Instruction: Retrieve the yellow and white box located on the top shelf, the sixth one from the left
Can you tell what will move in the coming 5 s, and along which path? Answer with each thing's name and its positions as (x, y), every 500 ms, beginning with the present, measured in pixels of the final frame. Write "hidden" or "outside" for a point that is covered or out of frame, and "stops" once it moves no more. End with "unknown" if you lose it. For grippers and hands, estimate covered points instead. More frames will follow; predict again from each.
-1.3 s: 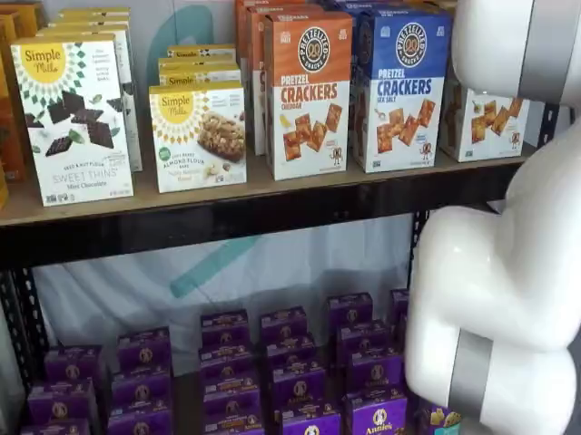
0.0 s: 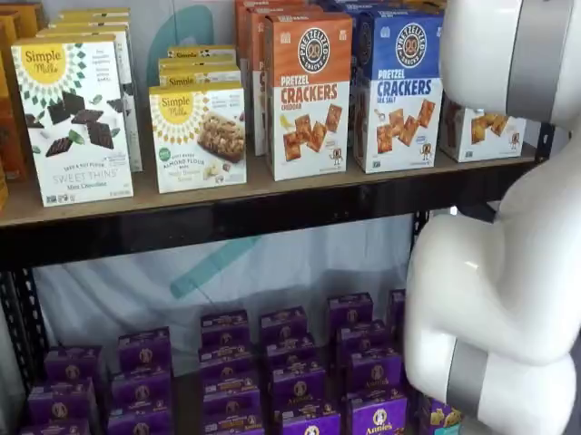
yellow and white pretzel cracker box: (491, 82) (491, 82) (491, 82) (491, 82) (491, 82) (492, 84) (493, 85) (494, 85) (493, 85) (497, 84) (512, 86)

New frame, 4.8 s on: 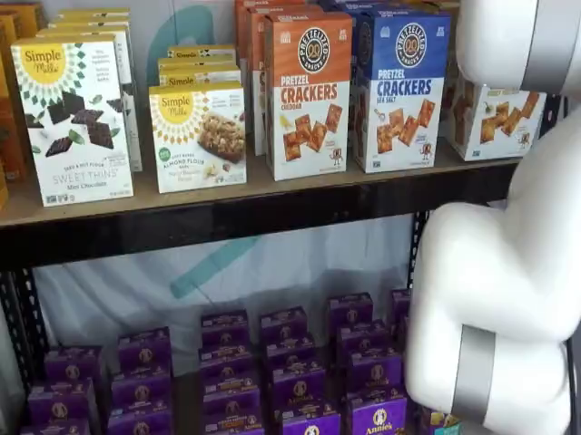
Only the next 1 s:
yellow and white pretzel cracker box: (504, 83) (520, 95) (526, 109)

